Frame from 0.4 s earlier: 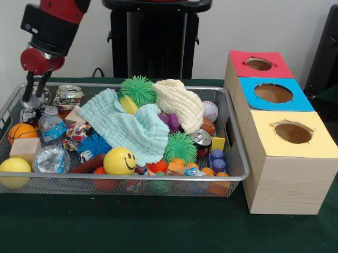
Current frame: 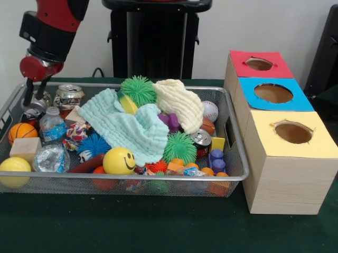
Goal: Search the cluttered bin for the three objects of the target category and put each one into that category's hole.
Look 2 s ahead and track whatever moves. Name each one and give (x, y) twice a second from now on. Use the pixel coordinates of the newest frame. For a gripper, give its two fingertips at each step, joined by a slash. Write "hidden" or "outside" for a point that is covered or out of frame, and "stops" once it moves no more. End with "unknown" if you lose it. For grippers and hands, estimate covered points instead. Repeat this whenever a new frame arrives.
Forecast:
gripper: (36, 101)/(28, 106) (46, 114)/(37, 120) (47, 118)/(38, 124) (44, 119)/(40, 123) (41, 119)/(38, 123)

